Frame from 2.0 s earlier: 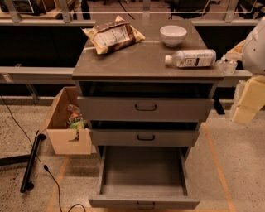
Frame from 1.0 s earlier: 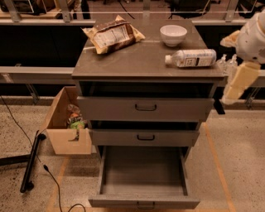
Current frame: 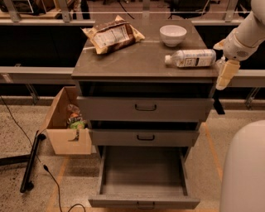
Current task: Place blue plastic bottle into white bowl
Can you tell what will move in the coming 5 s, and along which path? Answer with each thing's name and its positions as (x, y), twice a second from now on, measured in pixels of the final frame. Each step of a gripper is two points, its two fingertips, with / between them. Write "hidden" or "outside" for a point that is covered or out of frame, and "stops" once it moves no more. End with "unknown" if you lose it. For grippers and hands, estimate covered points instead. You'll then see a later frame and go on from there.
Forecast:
robot gripper: (219, 88)/(213, 47) (221, 83)/(217, 40) (223, 77)/(222, 33) (223, 72)/(222, 26) (217, 66)/(216, 18) (212, 62)/(209, 14) (208, 62)/(203, 15) (205, 65)/(199, 20) (203, 69)/(197, 25) (203, 72)/(197, 28) (202, 74)/(194, 31)

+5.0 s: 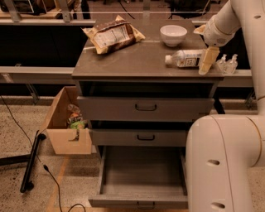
clear plastic bottle with blue-white label: (192, 58) (192, 58) (192, 58) (192, 60) (192, 61) (198, 46) (210, 22) (215, 9) (218, 5) (216, 5) (214, 5)
robot gripper: (202, 74)/(194, 31) (197, 76)/(189, 37) (193, 76)/(187, 42) (191, 72)/(186, 50) (190, 70)/(185, 52) (196, 56)/(192, 37) (206, 34)/(206, 11) (209, 19)/(211, 2) (208, 10)/(212, 1) (205, 8)/(212, 1) (202, 6)/(212, 2)

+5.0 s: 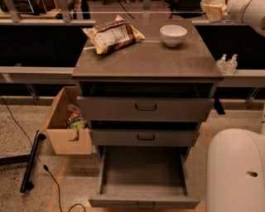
clear plastic bottle with blue-white label: (214, 5) (210, 1) (198, 0) (185, 1) (172, 3) (172, 5) (173, 6) (173, 7) (172, 9) (173, 12) (173, 16)
robot gripper: (202, 6)/(212, 2) (202, 1)/(212, 0) (192, 0)/(203, 0) (179, 0)/(189, 0) (166, 1)/(177, 0) (164, 1)/(176, 0) (164, 2)/(177, 0) (164, 3)/(177, 0) (163, 5)/(176, 1) (164, 9)/(178, 4) (164, 14)/(178, 8)

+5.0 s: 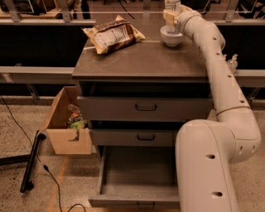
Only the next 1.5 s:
clear plastic bottle with blue-white label: (173, 16) (171, 17) (165, 16) (158, 20)
robot gripper: (164, 14)/(178, 8) (162, 16)/(181, 8) (155, 19)/(191, 6) (160, 18)/(199, 3)

